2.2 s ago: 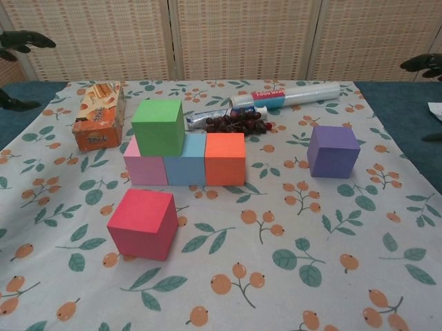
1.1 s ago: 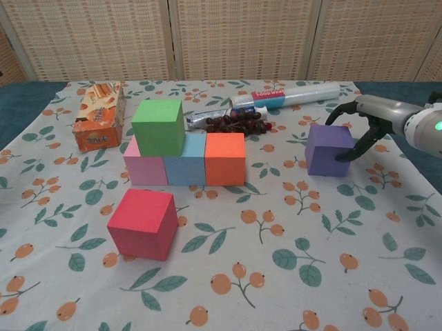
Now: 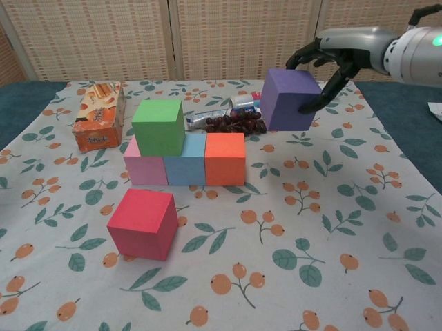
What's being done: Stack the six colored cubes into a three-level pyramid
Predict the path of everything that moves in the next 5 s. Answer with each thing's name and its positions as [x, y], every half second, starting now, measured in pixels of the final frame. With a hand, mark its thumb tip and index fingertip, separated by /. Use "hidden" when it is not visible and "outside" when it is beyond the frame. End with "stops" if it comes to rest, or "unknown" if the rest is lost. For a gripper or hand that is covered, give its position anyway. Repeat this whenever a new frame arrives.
purple cube: [290, 99] [233, 109] [214, 122] [208, 125] [206, 126] [205, 124] [206, 123] [206, 123] [206, 121] [202, 127] [202, 126]
right robot hand: [300, 110]/[287, 69] [241, 118]/[232, 80] [219, 130]/[212, 93] [213, 134]/[207, 97] [211, 134]/[205, 97] [209, 134]/[203, 95] [213, 132]/[206, 93] [220, 130]/[213, 95] [220, 128]/[213, 93] [215, 134]/[211, 99] [215, 134]/[211, 99]

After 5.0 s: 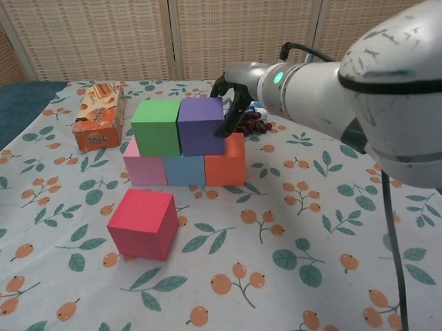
left robot hand: outside outside outside outside outside [14, 130]/[27, 77] [76, 125]/[102, 74] [114, 128]/[140, 78] [132, 128]/[158, 79] [136, 128]/[164, 79] [129, 127]/[156, 78]
right robot hand: [215, 134]/[211, 99] [214, 134]/[209, 98] [213, 134]/[208, 99] [214, 135]/[210, 99] [215, 134]/[211, 87] [234, 111]/[234, 61] [312, 53]/[330, 3] [346, 56]/[350, 1] [360, 55]/[365, 2] [367, 57]/[371, 2] [365, 68]/[360, 9]

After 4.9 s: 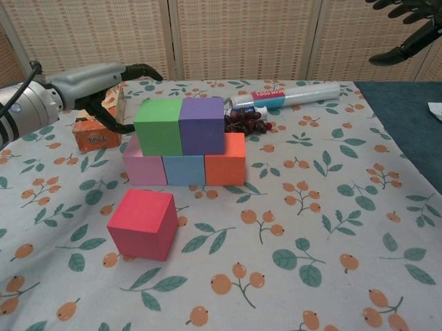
red cube: [144, 223] [144, 223] [144, 223] [144, 223] [144, 223] [144, 223] [144, 223] [144, 223] [144, 223] [134, 189] [123, 77]
left robot hand: [135, 128]/[162, 79] [108, 124]/[131, 74] [50, 128]/[73, 70] [32, 140]/[59, 79] [28, 140]/[56, 78] [26, 147]/[58, 93] [71, 209]/[119, 155] [110, 239]/[164, 182] [133, 240]/[175, 194] [126, 203]/[165, 153] [116, 76]/[145, 34]
right robot hand: [370, 60]/[367, 0] [343, 99]/[331, 43] [298, 141]/[286, 90] [257, 154]/[249, 105] [243, 151]/[234, 103] [267, 132]/[257, 81] [354, 77]/[367, 25] [401, 55]/[424, 1] [414, 59]/[436, 6] [426, 57]/[441, 6] [434, 51]/[441, 1]

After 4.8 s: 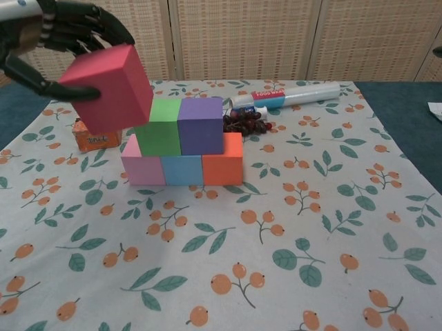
red cube: [108, 90] [146, 57] [168, 72] [174, 82] [174, 85] stops
left robot hand: [99, 93]/[133, 44] [141, 50]/[162, 20] [166, 69]/[185, 38] [172, 80]/[195, 49] [172, 85]/[197, 54] [175, 87]/[200, 56] [176, 87]/[201, 57] [175, 86]/[200, 56] [174, 88]/[198, 57] [175, 90]/[200, 59] [175, 94]/[203, 51]

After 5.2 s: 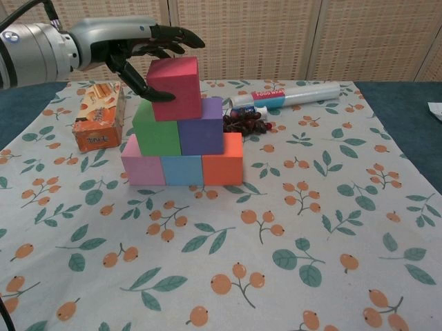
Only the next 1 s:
left robot hand: [174, 97]/[204, 46] [115, 73]/[141, 13] [30, 32]/[42, 1]

